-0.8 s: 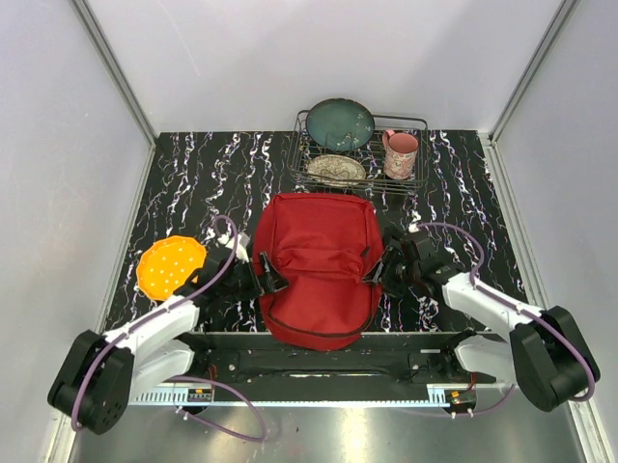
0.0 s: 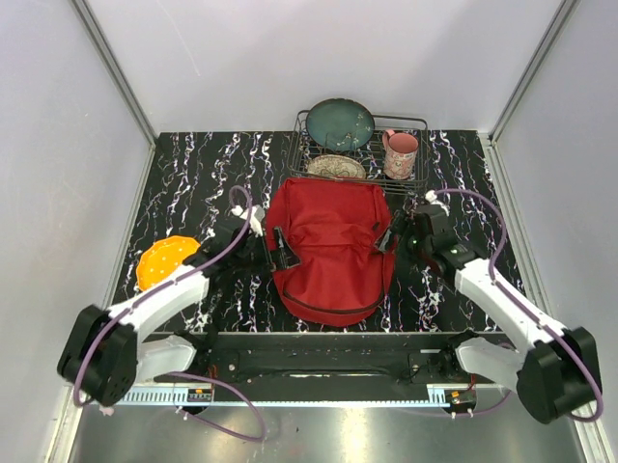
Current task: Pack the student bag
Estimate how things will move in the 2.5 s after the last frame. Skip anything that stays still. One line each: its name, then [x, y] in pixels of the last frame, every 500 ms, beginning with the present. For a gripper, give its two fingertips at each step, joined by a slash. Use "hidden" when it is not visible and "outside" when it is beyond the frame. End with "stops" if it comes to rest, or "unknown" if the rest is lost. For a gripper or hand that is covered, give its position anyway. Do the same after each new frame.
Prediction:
left gripper: [299, 261]/[278, 230] [262, 245]/[238, 216] [243, 251]/[223, 221] [230, 257]/[212, 227] stops
right gripper: [377, 247]/[396, 221] [404, 248]/[423, 218] [413, 245]/[425, 217] [414, 238]/[419, 215] [437, 233]/[445, 213] [436, 227]/[446, 207]

